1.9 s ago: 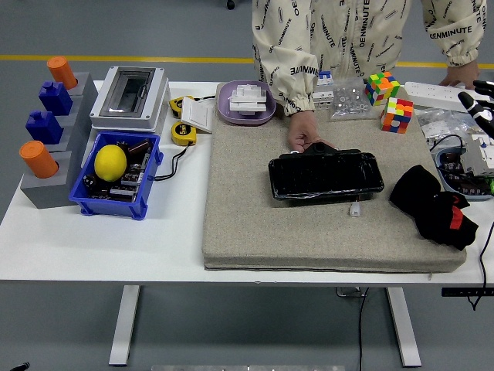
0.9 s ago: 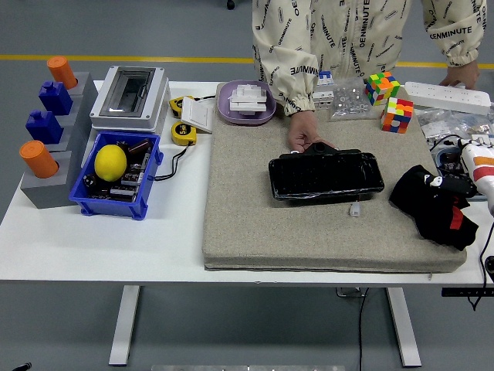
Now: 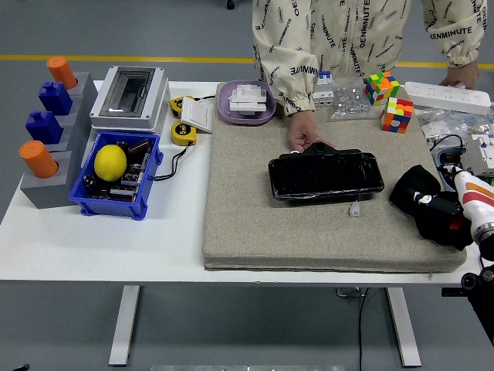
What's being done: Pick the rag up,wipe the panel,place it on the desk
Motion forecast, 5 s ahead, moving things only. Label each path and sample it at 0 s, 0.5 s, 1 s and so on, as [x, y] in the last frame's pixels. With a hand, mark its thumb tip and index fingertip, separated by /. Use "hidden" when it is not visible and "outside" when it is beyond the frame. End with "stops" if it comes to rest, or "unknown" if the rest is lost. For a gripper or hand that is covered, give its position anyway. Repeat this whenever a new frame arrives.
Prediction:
black rag: [432, 208] [431, 207] [427, 205] [425, 204] [425, 204] [432, 200] [425, 180] [405, 159] [382, 162] [373, 166] [359, 166]
right robot hand: [407, 194]/[437, 169] [392, 202]/[425, 179] [389, 203]/[417, 179] [390, 204]/[414, 179] [394, 203]/[415, 179] [406, 199]/[424, 175] [401, 179]/[419, 156] [382, 159]/[401, 135] [360, 161]/[377, 137] [351, 165]/[367, 141] [337, 166]/[353, 141]

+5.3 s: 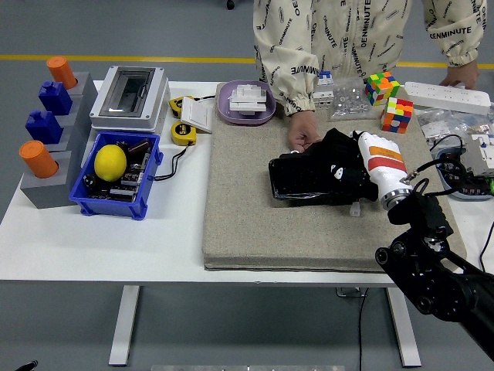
black rag: [350, 166] [318, 165] [306, 166] [291, 166] [287, 168] [292, 169] [323, 165] [366, 159] [393, 155] [389, 158] [366, 161]
right robot hand: [328, 166]/[343, 141] [297, 169]/[307, 141] [285, 172]/[293, 144] [267, 175]/[273, 146] [262, 178]/[267, 148] [267, 178]/[273, 149] [302, 168]/[310, 141] [345, 160]/[355, 134] [371, 156]/[384, 130] [368, 159]/[381, 134] [344, 161]/[357, 137]

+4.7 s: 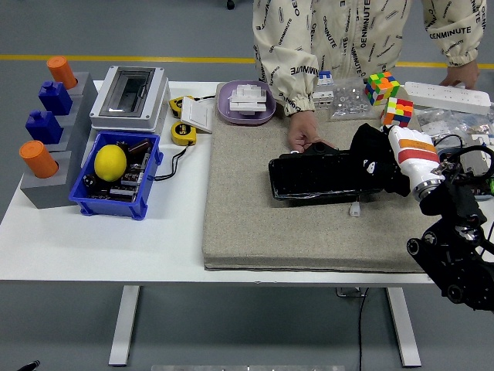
black rag: [382, 159] [356, 162] [311, 167] [284, 179] [269, 190] [282, 184] [304, 177] [338, 170] [370, 170] [393, 170] [400, 168]
right robot hand: [360, 160]/[374, 135] [333, 162]/[346, 138] [290, 172]/[296, 145] [260, 189]/[264, 159] [245, 201]/[248, 170] [259, 193]/[262, 163] [282, 183]/[287, 155] [316, 173]/[325, 146] [347, 171]/[358, 146] [370, 171]/[382, 147] [378, 168]/[390, 144]

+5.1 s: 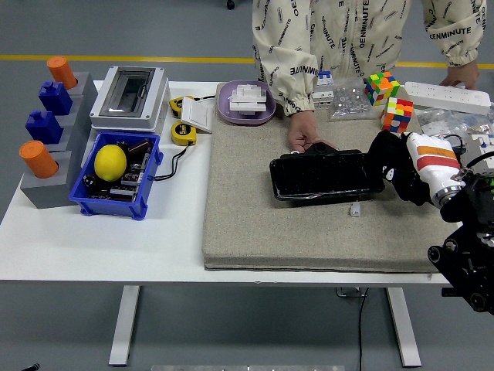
black rag: [401, 168] [389, 167] [373, 166] [349, 167] [321, 170] [293, 176] [276, 183] [285, 181] [312, 176] [342, 173] [371, 175]
right robot hand: [379, 168]/[391, 144] [367, 167]/[379, 143] [351, 167]/[363, 142] [327, 169]/[337, 143] [299, 174]/[306, 147] [270, 183]/[275, 155] [252, 194]/[255, 164] [263, 190]/[266, 161] [291, 182]/[295, 155] [321, 177]/[329, 151] [349, 176]/[359, 153]

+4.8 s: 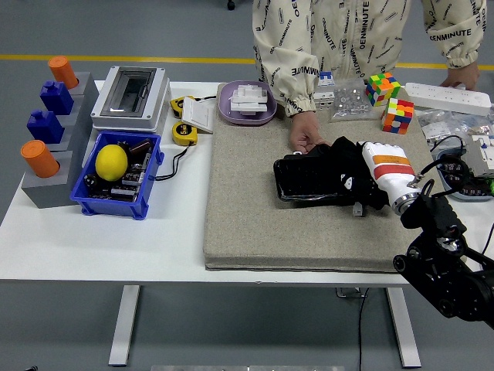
black rag: [359, 173] [389, 177] [419, 179] [428, 184] [428, 191] [434, 192] [438, 196] [437, 205] [434, 211] [429, 213] [428, 212]
right robot hand: [337, 176]/[347, 152] [366, 176]/[377, 154] [398, 178]/[410, 153] [408, 182]/[420, 156] [407, 190]/[420, 165] [412, 188]/[425, 165] [415, 189]/[430, 167] [414, 197]/[431, 177] [409, 203]/[428, 183] [403, 205]/[422, 185] [402, 203]/[420, 183]
human hand on the right: [441, 84]/[468, 90] [441, 84]/[468, 90] [425, 83]/[452, 88] stops

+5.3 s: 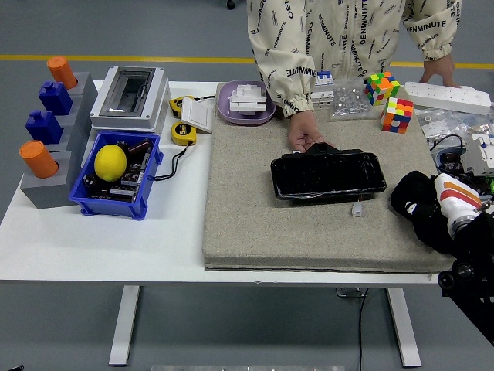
robot's right hand: [416, 200] [416, 204] [415, 206] [412, 207] [410, 209] [408, 207] [407, 202] [407, 207] [410, 200] [419, 190] [406, 204]

